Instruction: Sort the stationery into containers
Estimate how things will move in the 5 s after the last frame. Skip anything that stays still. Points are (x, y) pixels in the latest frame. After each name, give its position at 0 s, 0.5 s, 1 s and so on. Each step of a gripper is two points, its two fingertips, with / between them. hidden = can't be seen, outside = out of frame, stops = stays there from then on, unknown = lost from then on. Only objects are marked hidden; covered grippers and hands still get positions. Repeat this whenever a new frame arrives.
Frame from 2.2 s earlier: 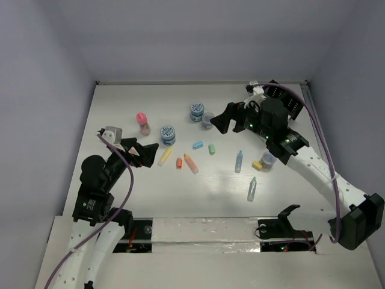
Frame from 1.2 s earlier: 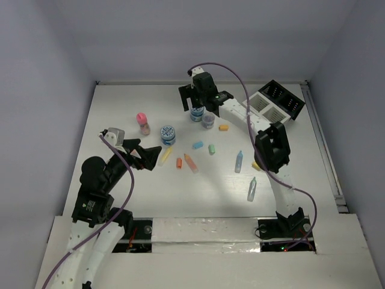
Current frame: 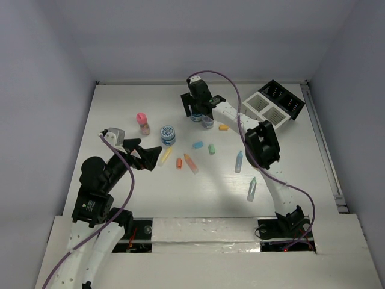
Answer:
blue jar with patterned lid: (197, 112) (196, 110) hidden (274, 90) (273, 92) (271, 94) stops
robot's left gripper: (142, 139)/(162, 146) (142, 139)/(162, 146) (143, 139)/(163, 147) (144, 139)/(164, 148) (144, 139)/(164, 147) (145, 139)/(164, 148) (144, 139)/(164, 147) (123, 140)/(146, 138) stops
robot's right gripper: (189, 111)/(203, 106) (192, 105)/(204, 101) (264, 63)/(280, 66) (276, 79)/(291, 82) (273, 81)/(287, 83) (270, 81)/(287, 84) (249, 72)/(268, 74) (171, 138)/(185, 126) (164, 144)/(178, 134) (162, 136)/(174, 128) (164, 131)/(175, 125)

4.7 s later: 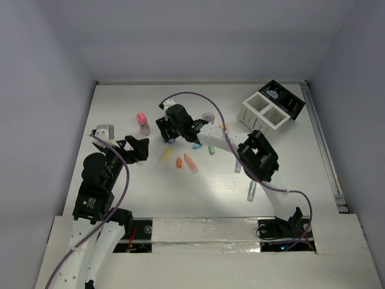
blue jar with patterned lid: (168, 134) (171, 129) (233, 98) (272, 84) (275, 88) stops
robot's right gripper: (163, 134)/(174, 127) (165, 127)/(177, 121) (231, 76)/(246, 77) (271, 75)/(285, 79) (273, 79)/(286, 83) (268, 80)/(287, 84) (237, 80)/(256, 81) (206, 121)/(223, 118) (201, 119)/(217, 116) (203, 119)/(214, 116) (266, 75)/(280, 79)

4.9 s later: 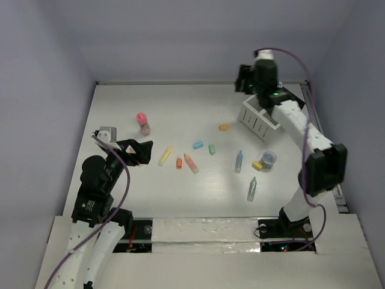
clear jar of paper clips: (268, 160) (268, 160) (268, 160) (268, 160) (268, 160) (268, 160) (268, 160) (268, 160) hidden (288, 96) (288, 97)
robot's left gripper: (131, 140)/(152, 141) (136, 141)/(157, 145) stops
robot's right gripper: (237, 83)/(251, 84) (289, 91)/(302, 97) (287, 94)/(300, 100) (288, 93)/(300, 99) (284, 93)/(303, 103) (263, 149)/(280, 157) (259, 158)/(277, 166) (262, 157)/(274, 162) (270, 131)/(283, 137) (276, 91)/(289, 97) (293, 93)/(305, 99)

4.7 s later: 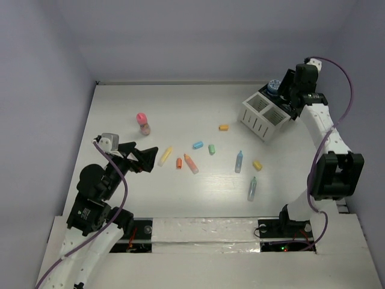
clear jar of paper clips: (288, 96) (289, 98) (290, 100) (289, 101) (288, 102) (289, 104) stops
robot's left gripper: (136, 142)/(158, 147) (137, 142)/(158, 146) (137, 142)/(158, 146) (137, 142)/(158, 146) (138, 142)/(159, 146) (138, 142)/(159, 146) (138, 142)/(159, 146) (137, 141)/(158, 144) (126, 139)/(148, 138) (124, 139)/(146, 137) (127, 140)/(148, 138)
robot's right gripper: (283, 89)/(296, 94) (291, 95)/(303, 101) (288, 93)/(300, 99) (288, 90)/(303, 97) (287, 85)/(302, 91) (286, 95)/(301, 101) (291, 94)/(299, 97) (237, 80)/(251, 81) (161, 124)/(171, 115) (142, 128)/(153, 118) (138, 128)/(148, 118)

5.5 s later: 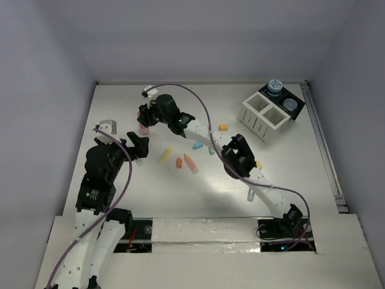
pink-capped bottle: (143, 123) (178, 102) (256, 88) (258, 100) (257, 104) (257, 105) hidden (257, 105) stops
orange highlighter: (191, 164) (191, 164) (191, 164) (191, 164) (191, 164) (191, 164) (191, 164) (191, 164) (191, 164) (192, 161) (194, 150)
robot's left gripper: (126, 140)/(148, 138) (130, 140)/(151, 139) (132, 139)/(153, 139) (133, 139)/(154, 139) (133, 139)/(154, 139) (133, 139)/(154, 139) (133, 139)/(153, 138) (142, 139)/(160, 139) (141, 140)/(160, 140) (142, 141)/(160, 140) (157, 148)/(169, 149)
robot's right gripper: (137, 120)/(143, 115) (180, 80)/(188, 76) (255, 74)/(265, 75) (258, 87)/(267, 88) (257, 93)/(266, 94) (250, 93)/(269, 96) (224, 110)/(237, 109) (197, 153)/(201, 151) (187, 157)/(195, 153) (188, 158)/(191, 157) (191, 151)/(195, 149)

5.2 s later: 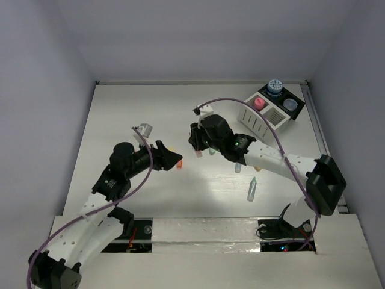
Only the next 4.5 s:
orange highlighter: (195, 146) (194, 144) (194, 144) (192, 147) (188, 157) (187, 158) (186, 160) (183, 160) (187, 153) (182, 144)
robot's left gripper: (171, 154)/(181, 155) (187, 155)/(195, 155) (194, 152)/(199, 152) (194, 152)/(196, 152) (190, 164)/(191, 165) (188, 165)/(190, 166) (192, 169)/(193, 170) (188, 168)/(189, 170) (189, 160)/(190, 162) (182, 149)/(183, 150)
robot's right gripper: (190, 139)/(194, 138) (187, 139)/(191, 137) (188, 141)/(191, 139) (188, 141)/(192, 139) (196, 142)/(207, 135) (218, 145)/(218, 145) (232, 150)/(237, 150) (223, 150)/(231, 150) (221, 139)/(233, 139) (215, 128)/(228, 131)

